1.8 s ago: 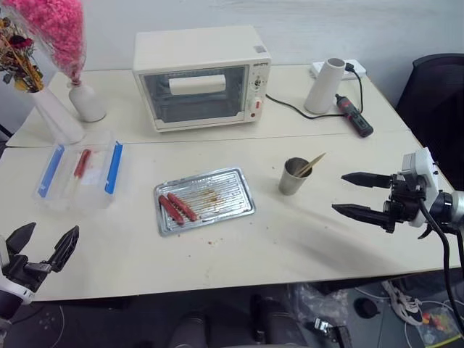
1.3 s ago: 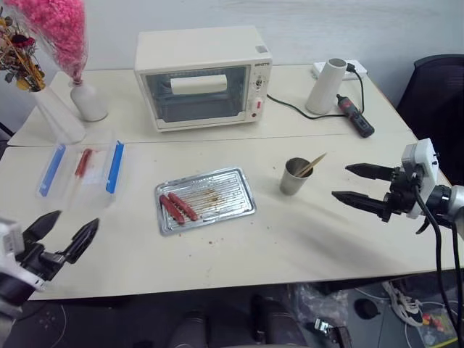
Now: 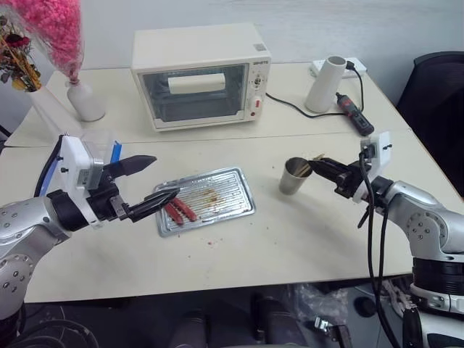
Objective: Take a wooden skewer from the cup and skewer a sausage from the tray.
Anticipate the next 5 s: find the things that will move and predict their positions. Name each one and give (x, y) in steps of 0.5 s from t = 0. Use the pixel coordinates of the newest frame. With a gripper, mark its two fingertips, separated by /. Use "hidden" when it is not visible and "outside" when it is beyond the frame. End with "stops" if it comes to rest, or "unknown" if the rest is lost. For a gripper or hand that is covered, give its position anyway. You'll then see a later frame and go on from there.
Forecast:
wooden skewer: (305, 169) (305, 169) (306, 170) (306, 171) (304, 172) (302, 173) (302, 173) (302, 173) (302, 173) (302, 173) (296, 174)
wooden skewer: (304, 169) (304, 169) (304, 169) (304, 170) (303, 171) (301, 172) (301, 173) (302, 173) (301, 172) (300, 171) (285, 172)
metal cup: (295, 176) (295, 176) (295, 176) (295, 176) (293, 177) (291, 177) (291, 177) (291, 177) (291, 177) (291, 177) (283, 181)
left gripper: (157, 158)/(180, 189) (159, 158)/(182, 188) (160, 156)/(183, 188) (163, 156)/(185, 187) (163, 153)/(184, 185) (162, 151)/(183, 183) (170, 152)/(191, 185) (177, 154)/(196, 188) (177, 154)/(196, 187) (176, 154)/(196, 187) (174, 148)/(195, 182)
right gripper: (315, 160)/(307, 161) (317, 161)/(310, 163) (320, 162)/(311, 166) (321, 163)/(312, 168) (316, 162)/(310, 166) (311, 162)/(308, 164) (315, 163)/(306, 168) (317, 166)/(305, 173) (313, 166)/(302, 170) (308, 164)/(302, 167) (307, 159)/(304, 162)

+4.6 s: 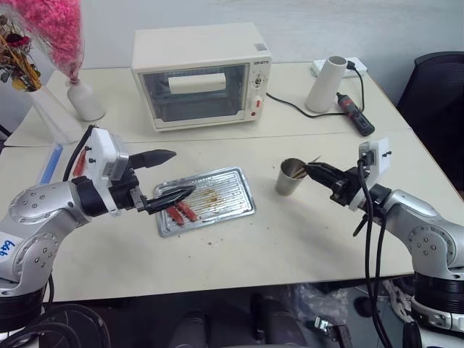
wooden skewer: (302, 173) (295, 175) (308, 138) (263, 140) (235, 148) (234, 147) (218, 146) (192, 146) (152, 165) (119, 178) (94, 186)
wooden skewer: (300, 170) (281, 172) (273, 174) (277, 174) (278, 173) (278, 173) (276, 172) (272, 172) (269, 171) stops
metal cup: (291, 177) (281, 182) (280, 183) (282, 183) (282, 183) (281, 183) (280, 182) (277, 182) (274, 181) stops
red sausage: (182, 207) (182, 207) (182, 207) (184, 207) (183, 207) (183, 207) (181, 208) (178, 209) (174, 209) stops
red sausage: (171, 210) (171, 210) (171, 210) (172, 210) (172, 210) (172, 210) (170, 211) (167, 211) (163, 213) stops
left gripper: (176, 154)/(196, 187) (174, 147)/(194, 181) (184, 153)/(202, 187) (204, 148)/(222, 185) (218, 143)/(235, 179) (223, 143)/(234, 165) (208, 145)/(215, 159) (179, 149)/(183, 156) (137, 171)/(140, 176) (104, 185)/(107, 189) (79, 193)/(82, 198)
right gripper: (307, 163)/(302, 167) (307, 158)/(304, 160) (326, 114)/(323, 117) (287, 110)/(285, 113) (262, 116)/(259, 118) (261, 117)/(259, 119) (258, 115)/(256, 118) (253, 113)/(250, 116) (236, 136)/(222, 147) (204, 174)/(192, 183) (179, 205)/(170, 214)

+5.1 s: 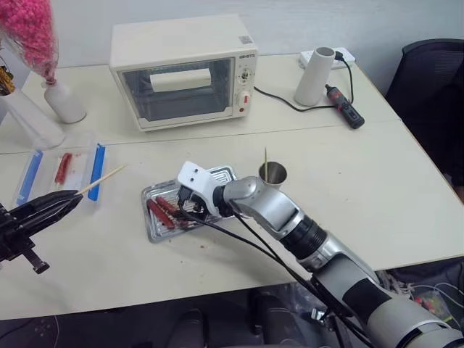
wooden skewer: (95, 183) (98, 177) (105, 175) (146, 179) (180, 187) (186, 189) (188, 191) (193, 192) (200, 194) (207, 194) (213, 198)
red sausage: (172, 210) (171, 209) (181, 204) (220, 192) (252, 186) (256, 188) (260, 192) (257, 191) (254, 191) (251, 194) (251, 198)
left gripper: (80, 191)/(83, 196) (82, 185)/(85, 190) (89, 183)/(91, 188) (125, 184)/(127, 190) (156, 188)/(158, 195) (163, 190)/(164, 196) (166, 190)/(167, 196) (170, 191)/(170, 198) (174, 192)/(175, 199) (182, 192)/(182, 199) (190, 196)/(190, 202)
right gripper: (181, 207)/(172, 215) (181, 208)/(173, 219) (187, 202)/(183, 213) (222, 187)/(219, 199) (250, 180)/(250, 193) (254, 182)/(254, 196) (258, 186)/(258, 200) (256, 184)/(256, 199) (253, 184)/(253, 199) (249, 187)/(250, 202) (241, 184)/(247, 209)

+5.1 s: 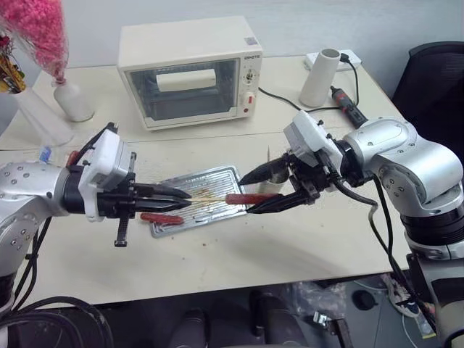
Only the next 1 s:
wooden skewer: (215, 199) (131, 180) (71, 166)
red sausage: (252, 199) (156, 168) (86, 147)
left gripper: (191, 196)/(191, 203) (116, 184)/(118, 187) (63, 174)/(67, 175)
right gripper: (239, 183)/(246, 211) (251, 149)/(251, 181) (260, 123)/(254, 159)

